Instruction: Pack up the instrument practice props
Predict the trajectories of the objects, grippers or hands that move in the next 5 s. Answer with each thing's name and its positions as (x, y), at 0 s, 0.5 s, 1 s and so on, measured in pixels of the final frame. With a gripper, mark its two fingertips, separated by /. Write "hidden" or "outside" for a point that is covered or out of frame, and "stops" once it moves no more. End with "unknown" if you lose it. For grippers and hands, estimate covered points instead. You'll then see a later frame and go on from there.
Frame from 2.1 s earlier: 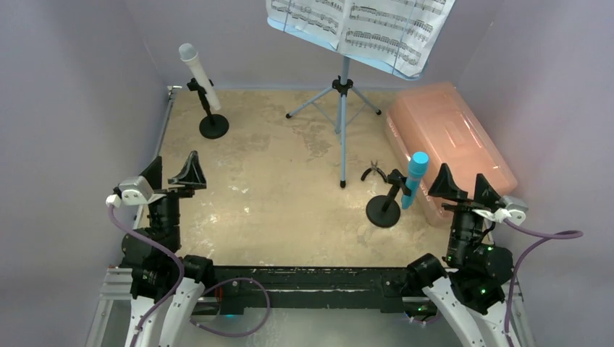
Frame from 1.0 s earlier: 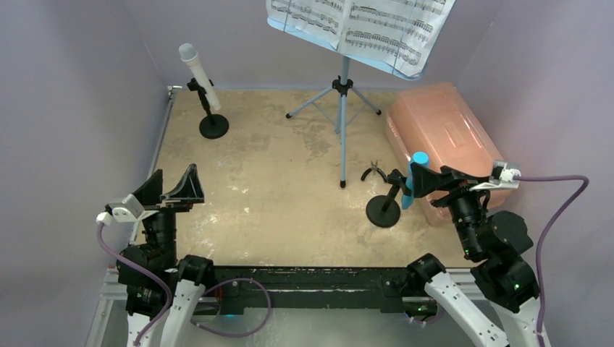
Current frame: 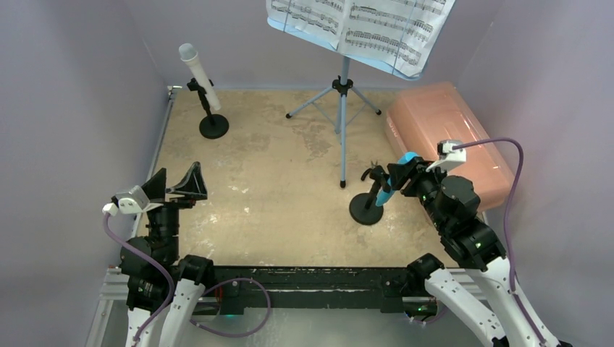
blue microphone: (395, 179) (379, 174) (366, 170) (365, 169) (364, 170) (363, 170) (360, 172) stops
black microphone stand: (369, 197) (356, 195) (343, 193) (343, 193) (343, 193) (343, 193) (340, 194) (328, 192) (302, 180) (273, 166) (261, 163)
robot's left gripper: (164, 166)/(196, 161) (164, 166)/(197, 161) (225, 147)/(252, 160) (303, 154)/(317, 178) (329, 152)/(335, 179) (344, 156)/(343, 181) (344, 166)/(344, 175) (333, 167)/(334, 177) (299, 154)/(303, 162) (254, 139)/(263, 144) (242, 136)/(263, 144)
robot's right gripper: (389, 163)/(403, 164) (362, 161)/(375, 157) (354, 160)/(367, 154) (353, 159)/(365, 153) (352, 161)/(364, 154) (351, 162)/(363, 155) (349, 165)/(360, 158) stops

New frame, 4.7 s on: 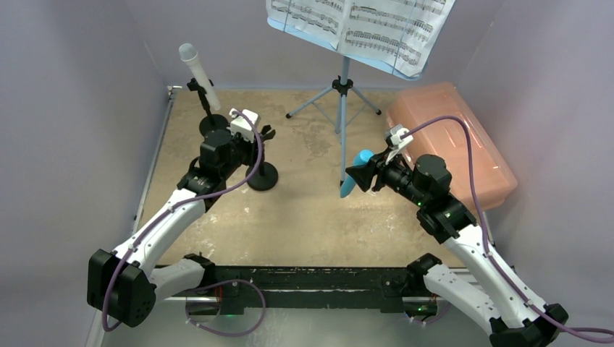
black microphone stand: (262, 162) (260, 164) (260, 164) (260, 164) (259, 162) (254, 150) (261, 127) (268, 104) stops
robot's left gripper: (250, 138)/(262, 144) (233, 138)/(261, 147) (232, 163)/(258, 166) (243, 166)/(266, 169) (256, 151)/(264, 152) (251, 138)/(258, 138) (266, 108)/(273, 109) (266, 94)/(273, 95) (258, 103)/(273, 106) (253, 113)/(277, 118) (268, 134)/(294, 143)

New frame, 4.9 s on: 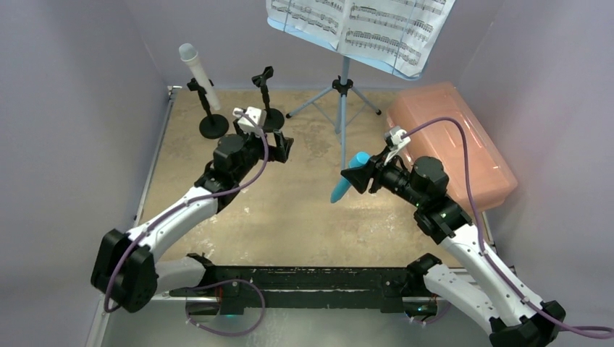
blue microphone: (350, 176) (341, 181) (332, 185) (330, 186) (315, 178) (283, 163) (262, 147) (253, 131) (249, 121) (249, 115) (252, 114)
robot's left gripper: (266, 131)/(292, 139) (297, 169)/(313, 186) (320, 190)/(328, 213) (321, 199)/(324, 207) (303, 189)/(310, 196) (275, 176)/(284, 179) (252, 155)/(260, 155) (245, 139)/(253, 139) (244, 123)/(251, 123) stops
robot's right gripper: (342, 169)/(352, 162) (332, 177)/(340, 171) (327, 182)/(332, 174) (325, 184)/(328, 176) (323, 181)/(332, 167) (337, 170)/(356, 159) (341, 167)/(363, 157) stops

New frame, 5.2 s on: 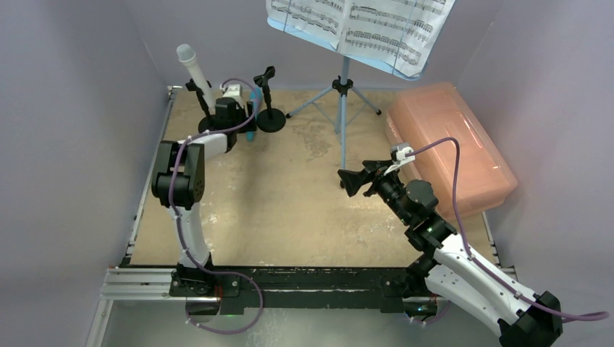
white microphone: (197, 77) (198, 77) (198, 77) (198, 77) (195, 74) (195, 76) (217, 75) (248, 99) (268, 135) (281, 160) (289, 174)
black microphone stand: (207, 112) (208, 112) (208, 112) (208, 112) (206, 110) (205, 112) (218, 115) (249, 141) (265, 176) (277, 197) (286, 205)
robot's left gripper: (236, 122)/(254, 121) (218, 132)/(238, 128) (189, 124)/(209, 117) (193, 111)/(210, 111) (202, 107)/(213, 107) (207, 108)/(212, 109) (219, 111)/(224, 112) (249, 133)/(254, 134) (267, 170)/(273, 171) (276, 190)/(282, 191) (285, 196)/(295, 198)
robot's right gripper: (339, 169)/(362, 160) (339, 169)/(362, 160) (339, 169)/(362, 160) (338, 169)/(361, 161) (336, 170)/(359, 162) (335, 170)/(358, 162) (336, 170)/(358, 161) (334, 172)/(356, 162) (327, 178)/(347, 167) (309, 187)/(329, 175) (304, 191)/(324, 177)

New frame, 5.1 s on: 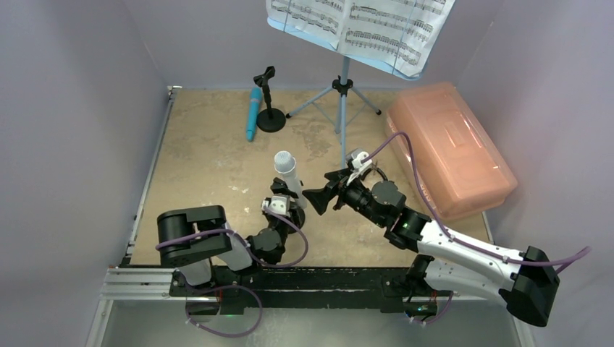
white microphone: (291, 177) (301, 181) (301, 182) (301, 182) (303, 181) (304, 184) (302, 186) (305, 184) (315, 175) (308, 169) (300, 148)
black microphone stand: (288, 207) (296, 216) (296, 216) (295, 216) (293, 217) (293, 218) (292, 218) (288, 217) (282, 216) (278, 216) (277, 216)
robot's left gripper: (285, 194)/(299, 196) (283, 196)/(306, 203) (281, 189)/(303, 203) (278, 181)/(296, 206) (273, 174)/(287, 199) (282, 182)/(288, 205) (287, 197)/(288, 205) (282, 195)/(284, 205) (280, 191)/(283, 206) (275, 178)/(284, 204) (273, 150)/(289, 176)
robot's right gripper: (303, 190)/(324, 174) (300, 192)/(319, 173) (292, 192)/(308, 171) (289, 193)/(299, 176) (292, 189)/(298, 179) (293, 194)/(298, 183) (292, 196)/(296, 185) (295, 195)/(299, 184) (304, 183)/(310, 173) (297, 177)/(304, 167) (287, 153)/(296, 145)

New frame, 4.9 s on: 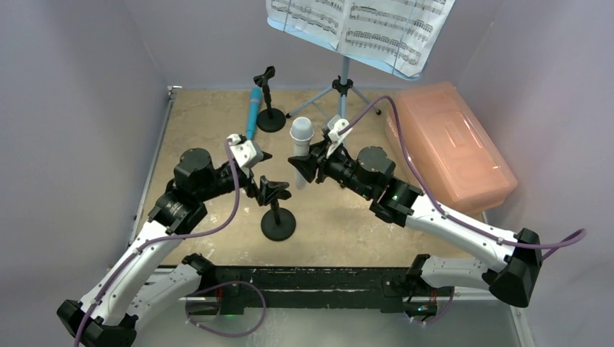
white microphone: (301, 150) (293, 133) (293, 126) (279, 120) (247, 115) (233, 115) (235, 117) (241, 110) stops
robot's left gripper: (273, 156)/(288, 183) (282, 134)/(299, 157) (289, 143)/(294, 150) (276, 137)/(284, 143) (243, 129)/(251, 131) (224, 128)/(233, 128) (235, 126)/(242, 126) (241, 116)/(247, 116) (238, 116)/(249, 116) (236, 118)/(247, 117) (228, 112)/(244, 110)
robot's right gripper: (289, 157)/(297, 149) (279, 140)/(288, 134) (279, 136)/(288, 131) (291, 151)/(314, 137) (311, 164)/(337, 155) (330, 161)/(356, 158) (332, 159)/(358, 158) (330, 161)/(356, 159) stops

